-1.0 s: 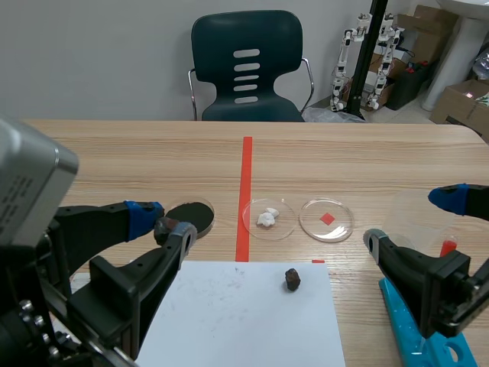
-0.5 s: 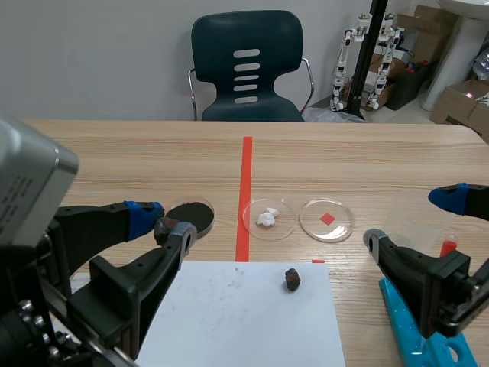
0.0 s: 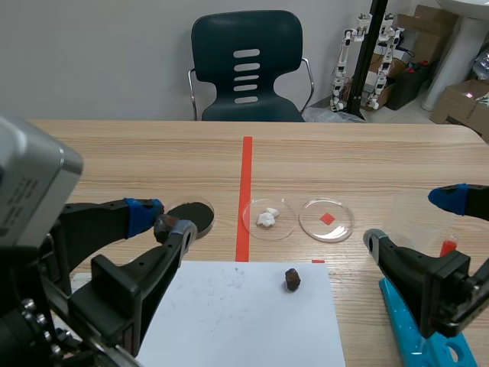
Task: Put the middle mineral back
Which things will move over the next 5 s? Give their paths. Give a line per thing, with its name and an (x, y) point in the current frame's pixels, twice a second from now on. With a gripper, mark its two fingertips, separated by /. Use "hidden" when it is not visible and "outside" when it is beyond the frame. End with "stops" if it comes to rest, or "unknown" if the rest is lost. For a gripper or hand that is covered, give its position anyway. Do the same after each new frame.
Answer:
dark reddish-brown mineral: (167, 229) (163, 242) (157, 255) hidden hidden hidden hidden hidden hidden hidden (230, 278)
robot's left gripper: (159, 217)/(176, 227) (155, 234)/(171, 243) (163, 277)/(176, 283) (185, 264)/(198, 265) (188, 267)/(200, 268) (213, 267)/(225, 270) (224, 268)/(235, 269) (229, 265)/(240, 267) (225, 272)/(236, 274) (216, 269)/(243, 273) (191, 269)/(250, 278)

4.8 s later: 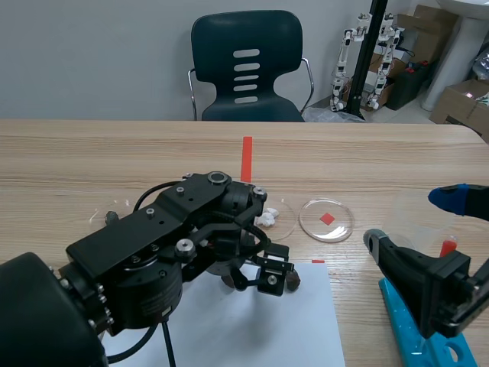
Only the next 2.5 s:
robot's left gripper: (200, 266)/(253, 275) (196, 250)/(258, 258) stops

